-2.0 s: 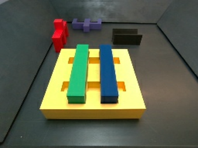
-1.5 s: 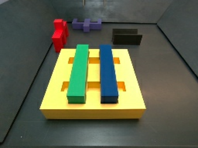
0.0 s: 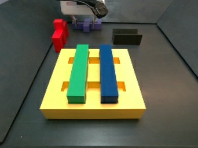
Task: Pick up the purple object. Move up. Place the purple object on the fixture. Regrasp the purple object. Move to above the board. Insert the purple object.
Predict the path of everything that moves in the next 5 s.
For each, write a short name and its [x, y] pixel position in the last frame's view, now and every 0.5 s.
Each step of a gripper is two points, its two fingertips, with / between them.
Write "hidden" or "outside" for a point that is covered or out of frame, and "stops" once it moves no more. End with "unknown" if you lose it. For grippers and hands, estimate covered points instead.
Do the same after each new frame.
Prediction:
purple three-legged block: [87, 25] [86, 25] [84, 25] [83, 26] [82, 23] [82, 20] [81, 17] [80, 16] [83, 16] [89, 17] [97, 17]
robot gripper: [76, 28]/[93, 28] [78, 30]/[91, 30] [80, 30]/[88, 30] [78, 30]/[86, 31] [78, 28]/[86, 28] [78, 25]/[85, 25] [76, 21]/[84, 21] [76, 20]/[84, 20] [78, 20]/[87, 21] [85, 21]/[93, 21] [92, 21]/[101, 21]

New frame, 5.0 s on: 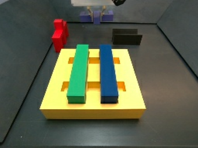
purple three-legged block: [97, 17] [103, 18] [110, 20] [114, 19] [121, 19] [130, 19] [134, 23] [132, 29] [128, 31] stops
robot gripper: [92, 21]/[101, 21] [99, 21]/[108, 21] [106, 21]/[115, 21] [110, 20]/[119, 18] [117, 18]/[126, 16] [127, 17]/[137, 15] [131, 21]/[141, 21] [129, 27]/[139, 27] [124, 30]/[134, 30] [122, 29]/[135, 29] [121, 28]/[139, 28]

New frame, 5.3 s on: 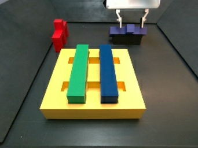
robot gripper: [121, 28]/[142, 28] [121, 23]/[143, 24] [122, 19]/[143, 19] [122, 19]/[143, 20] [120, 19]/[142, 19] [119, 20]/[141, 21] [119, 24]/[141, 25] [121, 29]/[142, 29] [120, 30]/[141, 31] [119, 31]/[140, 32] [120, 31]/[138, 32]

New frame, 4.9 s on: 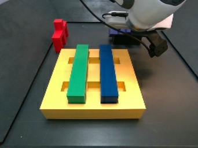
purple three-legged block: [128, 32] [128, 31] [128, 29] [127, 30] [129, 25] [134, 2] hidden hidden hidden hidden [95, 17]
robot gripper: [119, 32]/[139, 32] [124, 31]/[134, 31] [124, 29]/[133, 29] [123, 31]/[132, 31] [124, 30]/[134, 30] outside outside outside outside outside [85, 4]/[107, 5]

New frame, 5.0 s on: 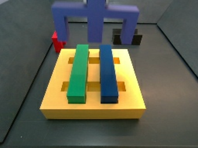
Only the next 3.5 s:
purple three-legged block: [95, 17] [94, 40] [93, 62] [92, 65] [91, 68] [91, 72] [92, 75] [93, 78]
robot gripper: [85, 4]/[107, 5] [84, 30]/[105, 30] [83, 57]/[104, 56] [82, 60]/[102, 59] [81, 63]/[101, 63] [82, 67]/[100, 66] [83, 70]/[101, 70] [84, 73]/[101, 73]

